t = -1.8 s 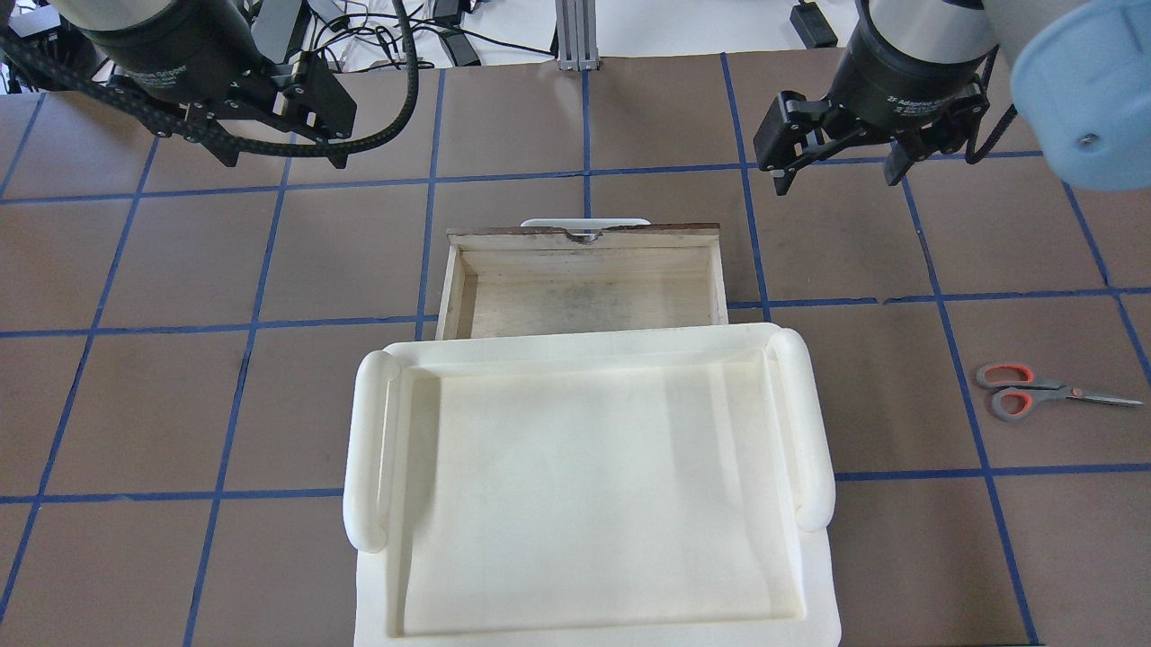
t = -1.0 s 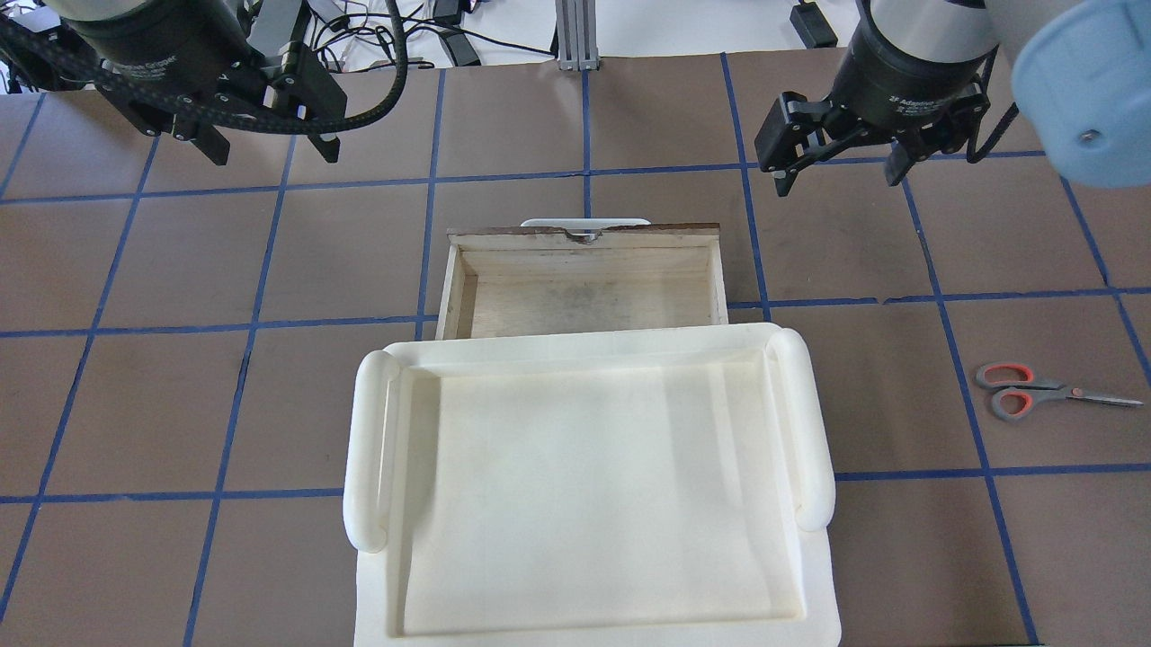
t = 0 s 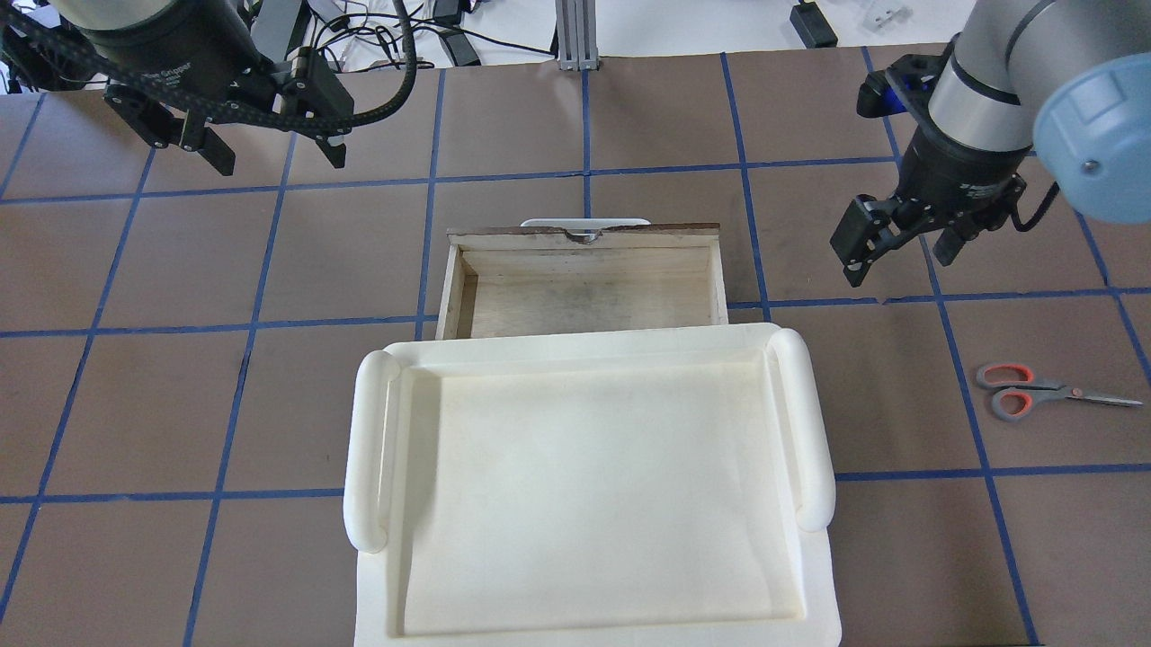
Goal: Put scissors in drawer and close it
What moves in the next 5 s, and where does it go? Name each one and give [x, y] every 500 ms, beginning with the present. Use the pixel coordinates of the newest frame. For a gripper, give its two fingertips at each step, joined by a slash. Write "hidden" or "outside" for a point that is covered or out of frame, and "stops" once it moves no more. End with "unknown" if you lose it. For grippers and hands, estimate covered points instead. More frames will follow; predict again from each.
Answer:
robot's right gripper: [871, 279]/[957, 259] [1011, 318]/[1079, 288] [1090, 347]/[1140, 302] [1128, 401]/[1146, 344] [1127, 427]/[1114, 362] [1125, 431]/[1107, 364] [1120, 430]/[1103, 364] [1116, 433]/[1098, 367] [1108, 432]/[1092, 367] [1104, 431]/[1091, 374] [1105, 426]/[1094, 379]

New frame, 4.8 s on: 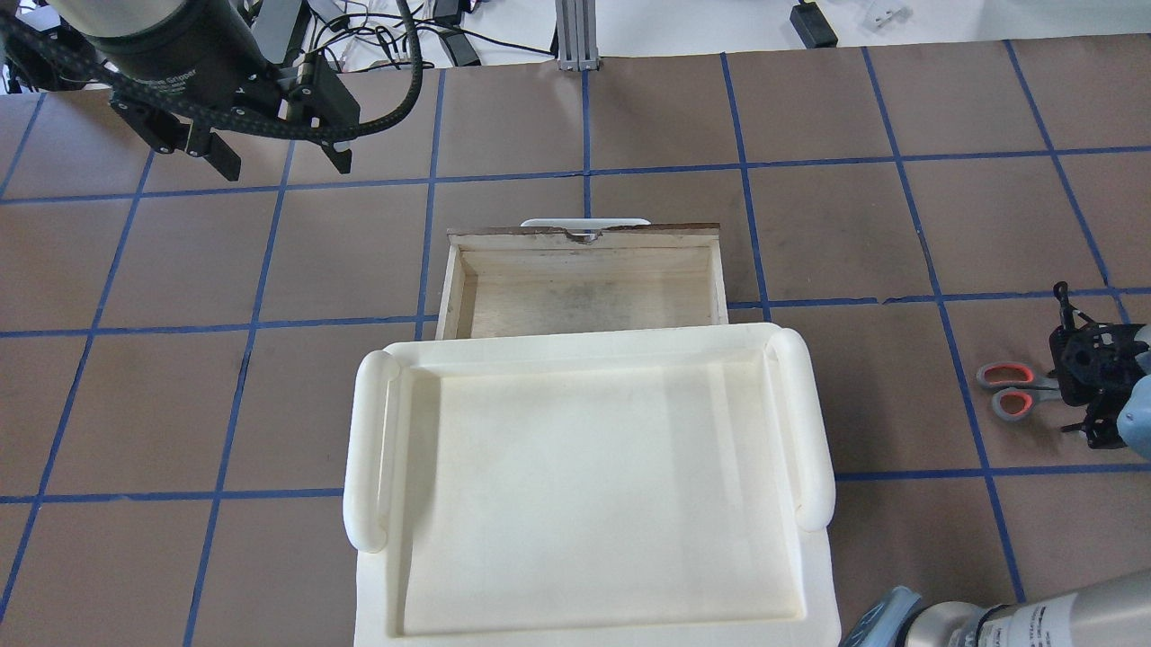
orange and grey scissors: [1048, 390] [1048, 390] [1048, 390] [1048, 390] [1048, 390] [1048, 390] [1049, 391] [1052, 393] [1064, 385] [1091, 354] [1069, 263]
robot's right gripper: [1104, 429]/[1092, 377] [1105, 425]/[1094, 378] [1104, 422]/[1094, 377] [1107, 419]/[1097, 374] [1107, 416]/[1098, 375] [1101, 418]/[1092, 376] [1098, 415]/[1091, 379] [1098, 407]/[1093, 385] [1112, 396]/[1108, 375] [1138, 363]/[1132, 342] [1118, 271]/[1111, 250]

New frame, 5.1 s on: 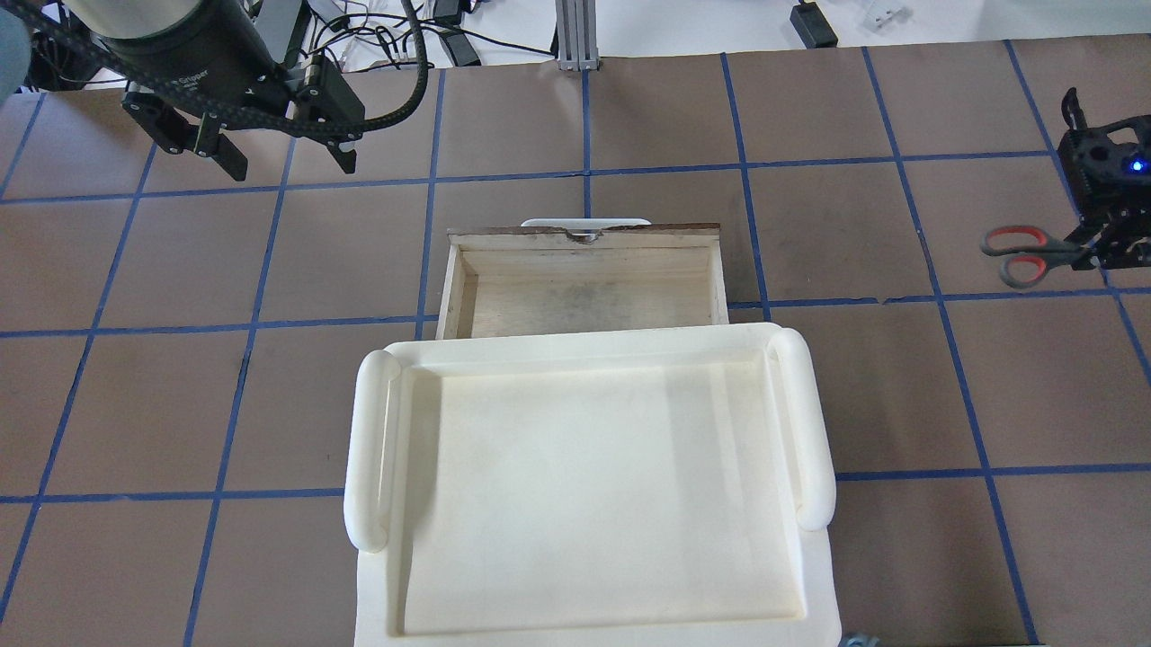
orange and grey scissors: [1067, 253] [931, 249] [795, 246] [673, 250] [610, 282] [578, 305] [565, 318] stops
robot's left gripper: [249, 173]/[349, 164] [250, 173]/[349, 165] [248, 174]/[348, 165] [247, 176]/[347, 168] [245, 177]/[346, 169] [245, 177]/[346, 169] [246, 178]/[347, 170] [249, 180]/[349, 171] [249, 179]/[349, 170] [263, 167]/[360, 157] [312, 145]/[403, 138]
robot's right gripper: [1111, 259]/[1104, 238] [998, 199]/[994, 177] [820, 223]/[819, 201] [697, 259]/[697, 237] [631, 294]/[630, 273] [603, 315]/[602, 295] [594, 324]/[593, 304] [594, 338]/[594, 288] [602, 321]/[603, 253] [626, 272]/[647, 199] [727, 235]/[781, 167]

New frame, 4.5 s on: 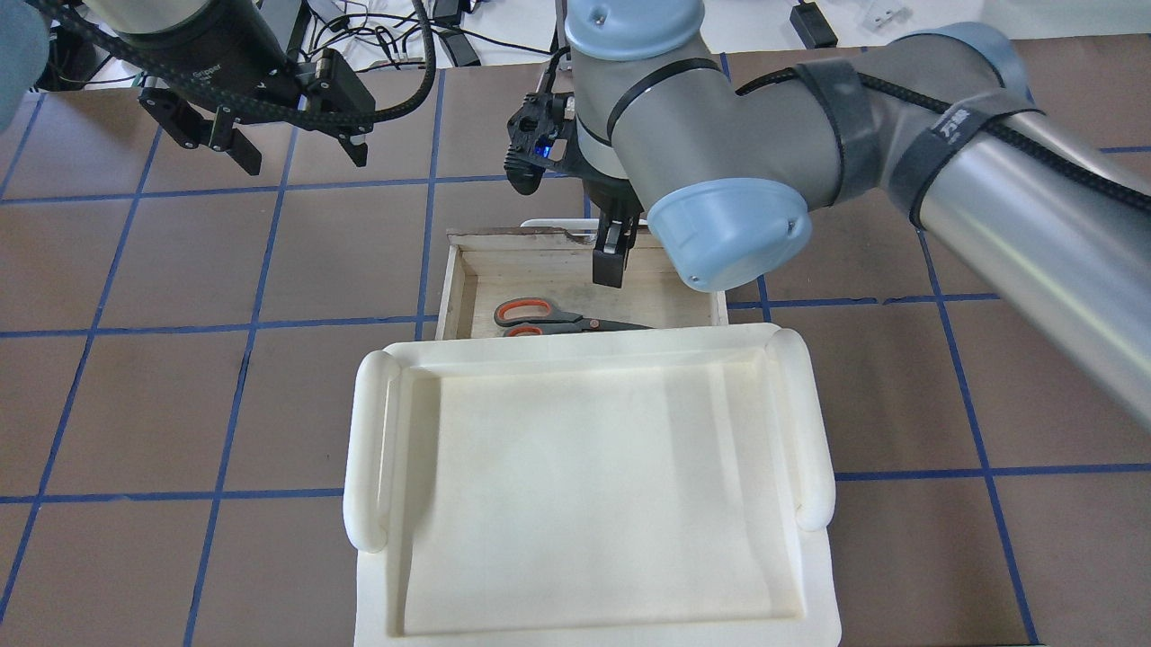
robot's left gripper: [264, 167]/[360, 157] [313, 144]/[404, 138] [371, 111]/[457, 108] [426, 93]/[503, 93] [452, 110]/[521, 111] [475, 153]/[536, 155] [509, 178]/[568, 178] [516, 198]/[577, 199] [515, 208]/[577, 208] [514, 217]/[577, 216] [508, 224]/[571, 223]
robot's right gripper: [627, 271]/[648, 198] [729, 235]/[783, 167] [829, 220]/[920, 176] [815, 187]/[923, 179] [809, 172]/[916, 168] [809, 179]/[914, 175] [813, 179]/[919, 175] stops

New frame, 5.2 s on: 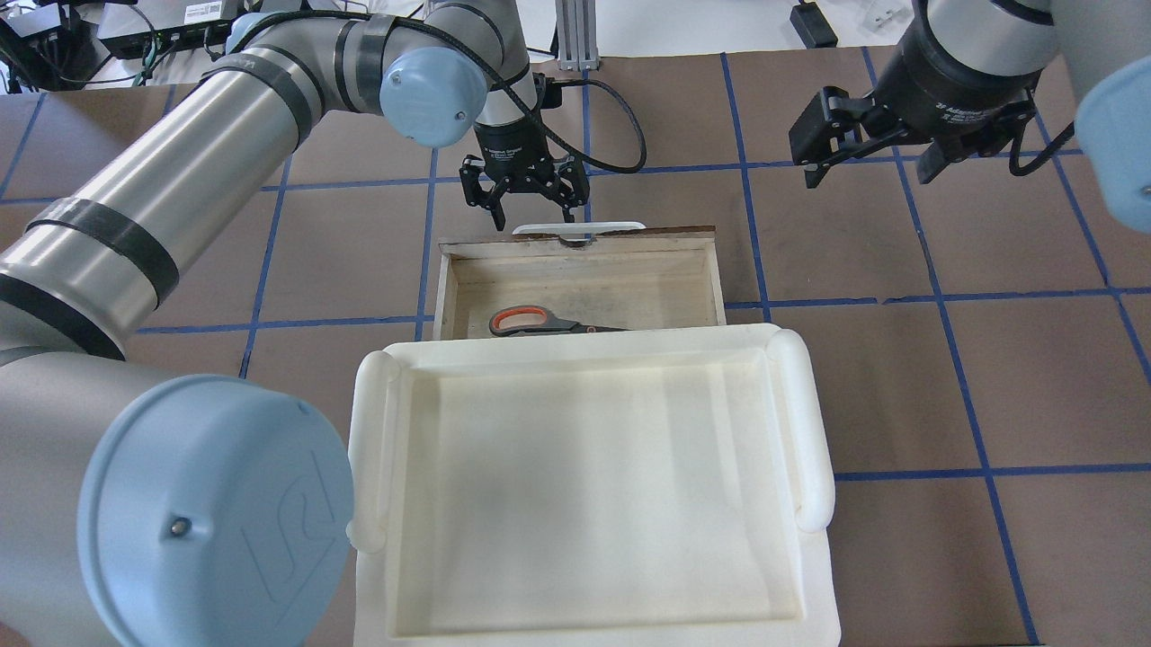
wooden drawer with white handle: [579, 300] [576, 306] [573, 312] [571, 322] [570, 332] [571, 344] [572, 355] [573, 367] [575, 385] [578, 405] hidden
robot's left gripper: [505, 224]/[569, 223] [499, 225]/[564, 224] [491, 230]/[556, 229] [484, 238]/[551, 237] [478, 251]/[546, 251] [471, 258]/[540, 259] [467, 270]/[536, 272] [462, 279]/[532, 281] [457, 295]/[529, 298] [451, 312]/[523, 316] [446, 331]/[520, 335]

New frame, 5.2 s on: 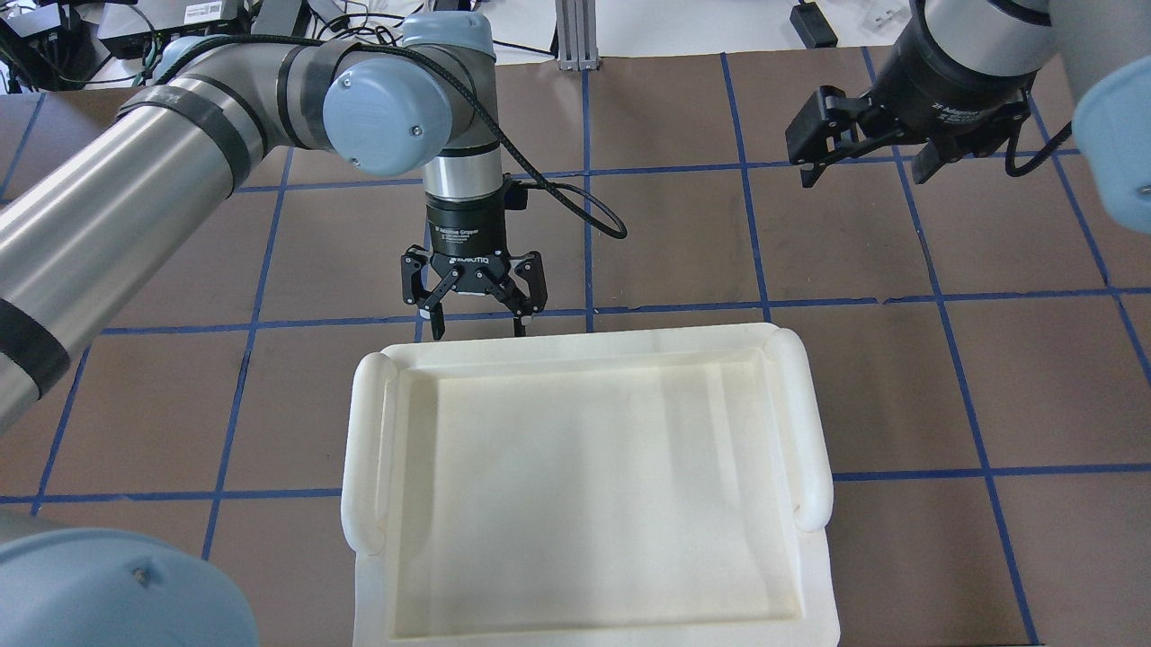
robot's left gripper: [444, 336]/[518, 341] [440, 351]/[515, 356] [438, 356]/[513, 361] [422, 333]/[498, 341] [356, 240]/[437, 244] [285, 142]/[372, 140] [274, 136]/[366, 133] [269, 149]/[363, 146] [264, 153]/[359, 147] [267, 168]/[361, 158] [264, 173]/[360, 164]

